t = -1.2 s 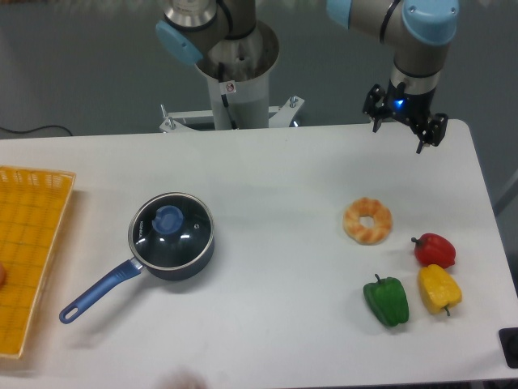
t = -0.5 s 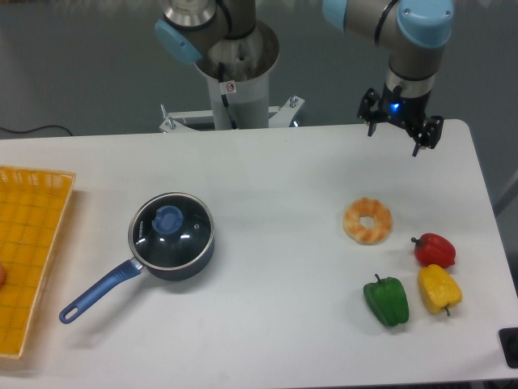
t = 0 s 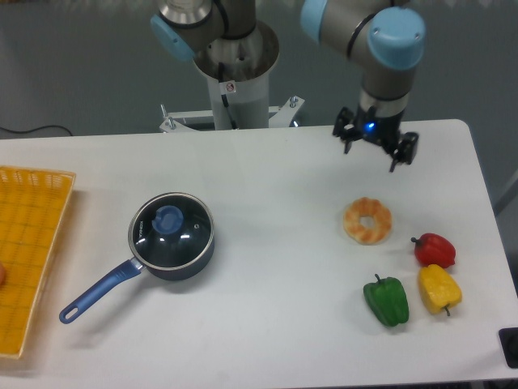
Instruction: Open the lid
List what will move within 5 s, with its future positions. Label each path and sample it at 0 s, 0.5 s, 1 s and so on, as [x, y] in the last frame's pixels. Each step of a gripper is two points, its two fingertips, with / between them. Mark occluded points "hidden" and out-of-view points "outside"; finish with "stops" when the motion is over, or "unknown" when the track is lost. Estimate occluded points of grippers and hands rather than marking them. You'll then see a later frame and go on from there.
gripper: [390, 168]/[348, 152] [340, 195]/[305, 170] [296, 211]/[270, 179] [232, 222]/[218, 185] [200, 223]/[193, 185] [187, 242]/[184, 204] [181, 245]/[177, 206] [176, 243]/[173, 205] [176, 242]/[173, 204] [172, 244]/[170, 205] [168, 242]/[166, 203]

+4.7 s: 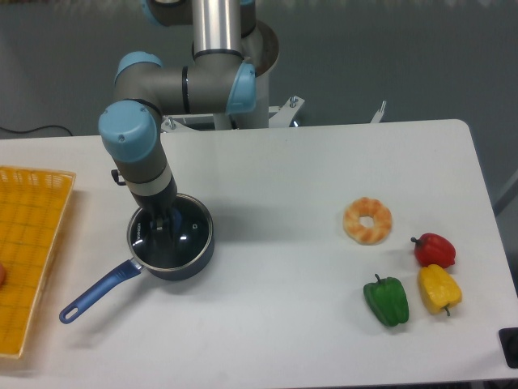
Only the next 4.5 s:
glass lid with blue knob: [170, 232] [170, 232] [170, 232] [170, 232] [170, 230] [171, 227] [170, 225] [170, 223] [170, 220] [172, 218]
gripper: [171, 243]/[168, 204] [168, 242]/[165, 203] [167, 241]/[164, 203] [167, 241]/[163, 204] [167, 237]/[163, 203] [167, 234]/[163, 205] [167, 231]/[164, 204] [168, 229]/[164, 204] [167, 226]/[163, 200] [171, 223]/[166, 198]

